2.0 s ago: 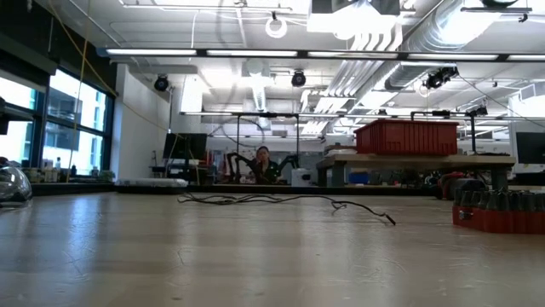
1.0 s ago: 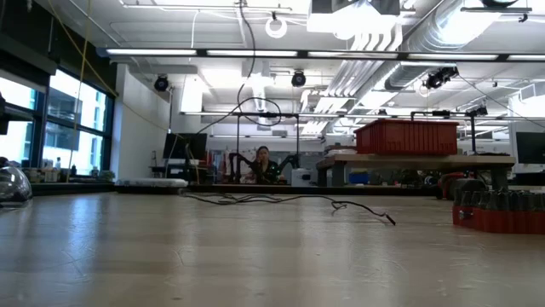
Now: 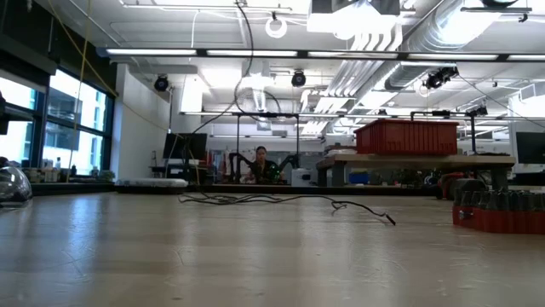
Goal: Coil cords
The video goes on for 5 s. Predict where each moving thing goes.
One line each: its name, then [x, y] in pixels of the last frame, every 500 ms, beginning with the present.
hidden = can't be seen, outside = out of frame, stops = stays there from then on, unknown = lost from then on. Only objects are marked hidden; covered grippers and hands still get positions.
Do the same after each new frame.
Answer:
black cord: [250, 142] [247, 144] [250, 140] [263, 136] [267, 134] [269, 133] [269, 133] [269, 133] [269, 133] [269, 137] [267, 144]

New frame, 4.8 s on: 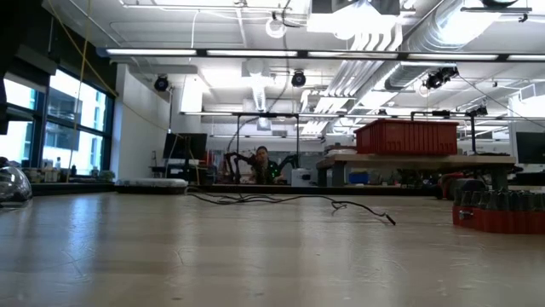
black cord: [268, 140] [266, 151] [261, 153] [261, 152] [261, 153] [259, 149] [252, 152] [253, 150] [253, 147] stops

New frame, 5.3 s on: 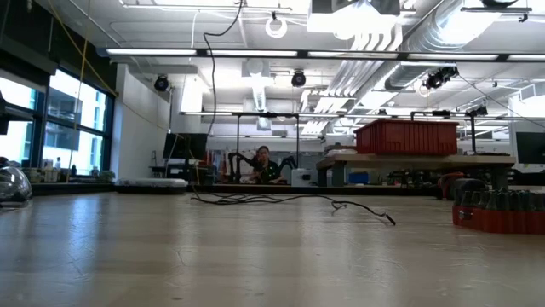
black cord: [247, 147] [247, 147] [252, 146] [261, 146] [261, 147] stops

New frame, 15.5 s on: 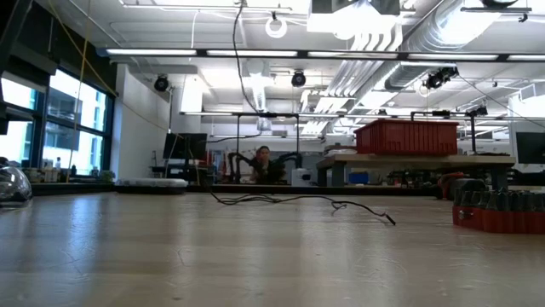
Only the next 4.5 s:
black cord: [261, 146] [265, 145] [262, 146] [253, 149] stops

